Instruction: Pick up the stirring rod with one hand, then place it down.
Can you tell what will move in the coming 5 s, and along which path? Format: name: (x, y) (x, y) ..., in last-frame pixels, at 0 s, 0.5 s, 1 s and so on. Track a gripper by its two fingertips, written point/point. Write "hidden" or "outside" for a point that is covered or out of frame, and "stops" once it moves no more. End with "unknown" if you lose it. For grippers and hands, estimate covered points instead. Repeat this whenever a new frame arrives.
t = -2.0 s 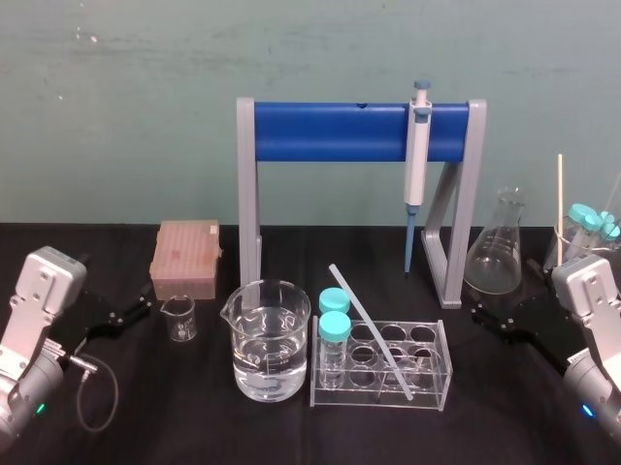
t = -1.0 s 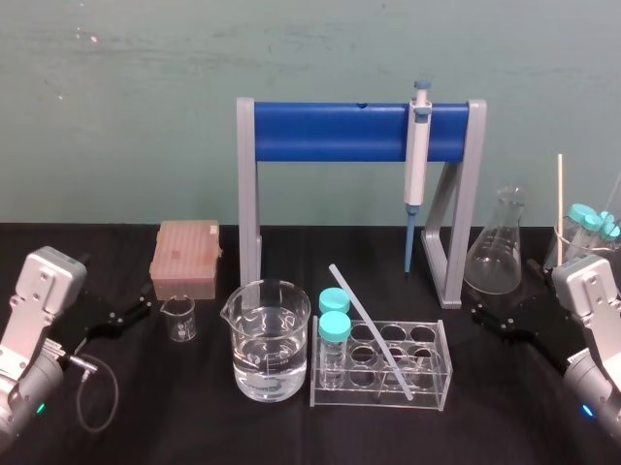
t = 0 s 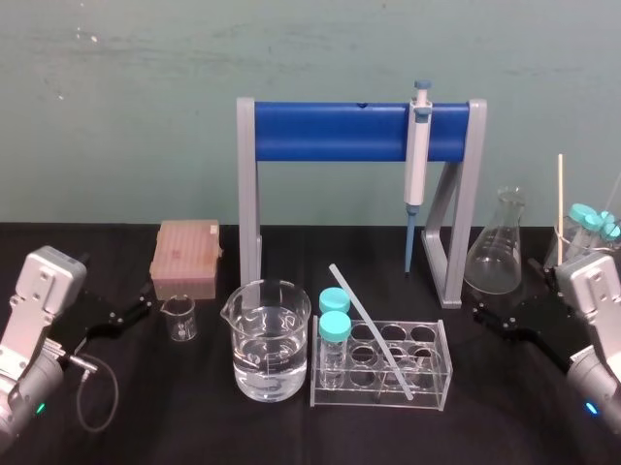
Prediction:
translucent white stirring rod: (371, 332) (371, 332) (371, 332) (371, 332) (371, 332) (371, 332) (371, 332) (371, 332) (371, 325) (380, 300) (429, 226)
robot's right gripper: (473, 290)/(525, 263) (429, 279)/(471, 249) (361, 297)/(394, 256) (322, 297)/(352, 256) (308, 300)/(336, 259) (304, 301)/(333, 260) (307, 296)/(330, 263) (316, 285)/(325, 273) (323, 279)/(325, 275) (344, 242)/(347, 238) (406, 158)/(410, 155)

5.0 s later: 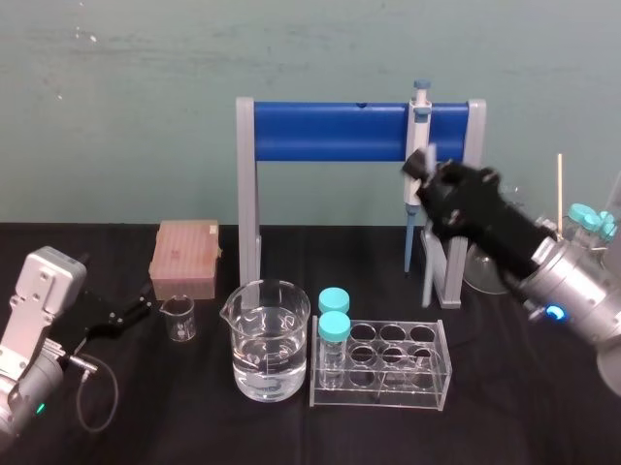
translucent white stirring rod: (429, 226) (467, 209) (467, 211) (464, 213) (460, 215) (460, 216) (461, 217) (459, 219) (457, 221) (447, 232) (413, 265)
robot's right gripper: (406, 158)/(410, 155) (447, 139)/(451, 136) (447, 142)/(451, 139) (443, 144)/(447, 141) (440, 147)/(444, 144) (440, 148)/(444, 145) (441, 149)/(445, 146) (436, 154)/(440, 151) (434, 154)/(437, 151) (426, 159)/(430, 156) (378, 206)/(381, 202)

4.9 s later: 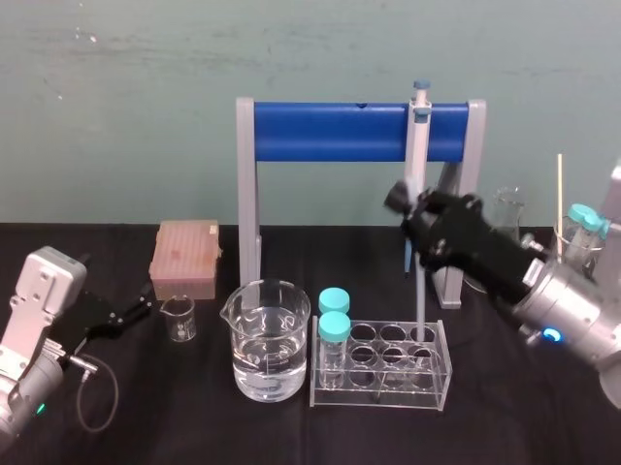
translucent white stirring rod: (417, 260) (394, 285) (381, 293) (376, 302) (375, 309) (376, 317) (376, 322) (372, 332) stops
robot's right gripper: (388, 191)/(392, 187) (360, 221)/(363, 218) (345, 232)/(348, 228) (341, 243)/(344, 240) (337, 250)/(340, 247) (338, 259)/(341, 256) (337, 265)/(340, 261) (331, 267)/(341, 255) (321, 275)/(348, 246) (376, 255)/(416, 225) (481, 268)/(535, 251)

